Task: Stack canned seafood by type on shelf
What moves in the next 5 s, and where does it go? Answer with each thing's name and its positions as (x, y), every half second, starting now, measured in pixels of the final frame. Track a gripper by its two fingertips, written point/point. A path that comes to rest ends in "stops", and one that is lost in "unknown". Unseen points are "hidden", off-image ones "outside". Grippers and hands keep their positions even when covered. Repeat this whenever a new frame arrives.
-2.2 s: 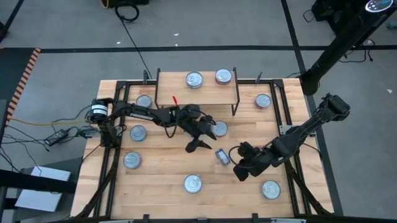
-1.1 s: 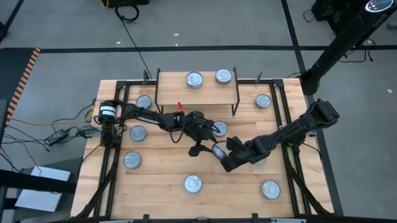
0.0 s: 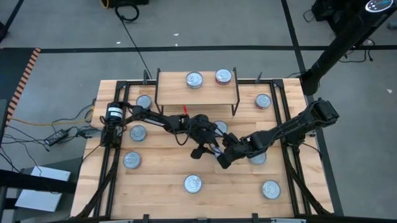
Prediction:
blue-labelled seafood can: (216, 151) (218, 153) (219, 155) (217, 153) (216, 150) (211, 130) (207, 113) hidden hidden hidden hidden
robot's left gripper: (219, 147)/(215, 154) (217, 148)/(213, 155) (216, 149)/(212, 156) (217, 147)/(213, 156) (216, 149)/(214, 154) (212, 131)/(211, 137) (189, 86)/(191, 93) (173, 73)/(175, 78) (173, 75)/(175, 80) (170, 79)/(172, 88) (183, 84)/(184, 85)
robot's right gripper: (224, 154)/(224, 154) (225, 153)/(225, 153) (228, 158)/(228, 158) (224, 158)/(224, 158) (223, 156)/(223, 156) (230, 151)/(230, 151) (228, 138)/(228, 138) (227, 134)/(227, 134) stops

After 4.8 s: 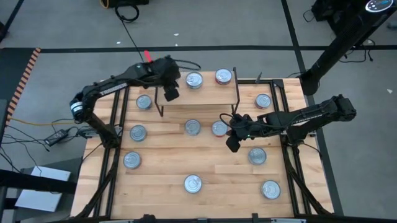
robot's left gripper: (171, 78)/(174, 83) (195, 96)/(195, 96) (195, 92)/(195, 92) (195, 88)/(195, 88) (193, 84)/(193, 84) (198, 89)/(198, 89) (198, 84)/(198, 84) (198, 81)/(198, 81) (203, 91)/(203, 91) (208, 109)/(208, 109) (199, 116)/(199, 116)
robot's right gripper: (226, 134)/(227, 134) (225, 132)/(225, 132) (225, 131)/(225, 131) (224, 131)/(225, 131) (224, 131)/(225, 131) (224, 131)/(224, 130) (224, 128)/(224, 128) (221, 124)/(221, 123) (217, 114)/(218, 113) (213, 109)/(213, 108) (207, 115)/(207, 115)

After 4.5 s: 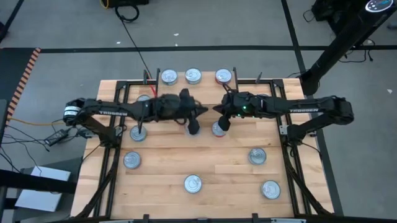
robot's left gripper: (208, 109)/(208, 109) (199, 116)/(199, 116) (196, 121)/(196, 121) (196, 129)/(196, 129) (195, 129)/(195, 129) (190, 133)/(190, 133) (189, 128)/(189, 128) (190, 129)/(190, 129) (196, 129)/(196, 129) stops
robot's right gripper: (213, 109)/(213, 108) (207, 115)/(207, 115) (196, 130)/(196, 130) (215, 127)/(215, 127) (226, 136)/(226, 136) (229, 142)/(229, 141) (227, 140)/(226, 137) (227, 138)/(226, 133) (221, 138)/(220, 132) (225, 139)/(224, 133) (224, 137)/(224, 133)

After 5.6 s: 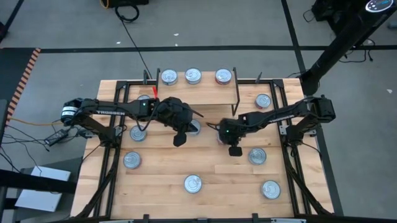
red-labelled seafood can: (224, 137) (218, 175) (211, 195) (209, 198) (209, 197) (209, 195) (209, 189) (210, 174) (210, 159) (208, 129) (214, 96)
robot's left gripper: (197, 131)/(197, 131) (197, 134)/(197, 134) (196, 137)/(196, 137) (195, 144)/(195, 144) (192, 152)/(192, 152) (193, 151)/(193, 151) (192, 151)/(192, 151) (190, 139)/(190, 139) (187, 135)/(187, 135) (186, 131)/(186, 131) (185, 128)/(185, 128)
robot's right gripper: (225, 145)/(225, 145) (221, 161)/(221, 160) (219, 163)/(219, 161) (208, 187)/(209, 186) (209, 191)/(211, 186) (214, 187)/(216, 183) (212, 187)/(213, 185) (216, 171)/(216, 170) (216, 153)/(216, 153) (215, 125)/(215, 125) (223, 91)/(223, 91)

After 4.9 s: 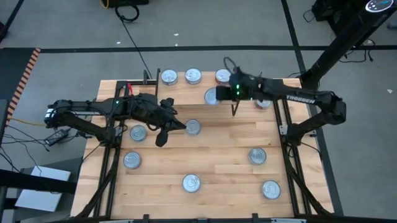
red-labelled seafood can: (213, 97) (214, 95) (215, 94) (218, 94) (220, 94) (220, 94) (221, 93) (223, 93) stops
robot's left gripper: (186, 128)/(186, 128) (184, 124)/(184, 124) (184, 120)/(184, 120) (184, 119)/(184, 119) (184, 119)/(184, 119) (184, 119)/(184, 119) (184, 119)/(184, 119) (186, 102)/(186, 102) (191, 100)/(191, 100) (194, 111)/(194, 111) (191, 120)/(191, 120)
robot's right gripper: (221, 95)/(221, 95) (227, 88)/(227, 88) (216, 91)/(216, 91) (225, 92)/(225, 92) (230, 87)/(230, 87) (223, 91)/(223, 91) (227, 92)/(227, 92) (225, 80)/(225, 80) (231, 93)/(231, 93) (248, 115)/(248, 114) (242, 136)/(242, 136)

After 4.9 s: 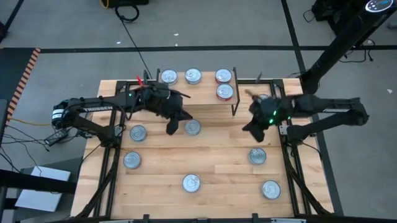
teal-labelled seafood can: (257, 156) (257, 156) (257, 156) (257, 156) (257, 157) (253, 158) (241, 159) (236, 160) (235, 159) (233, 158) (231, 166)
robot's left gripper: (192, 118)/(192, 118) (188, 124)/(188, 125) (189, 118)/(189, 119) (189, 119)/(189, 120) (189, 131)/(189, 131) (190, 137)/(190, 137) (191, 135)/(191, 135) (195, 131)/(195, 131) (191, 132)/(191, 132) stops
robot's right gripper: (243, 131)/(243, 131) (253, 148)/(253, 148) (263, 152)/(264, 152) (255, 153)/(255, 153) (255, 156)/(256, 154) (256, 158)/(257, 156) (237, 158)/(237, 158) (240, 170)/(240, 165) (238, 170)/(237, 165) (236, 166)/(236, 165) (232, 170)/(232, 170)

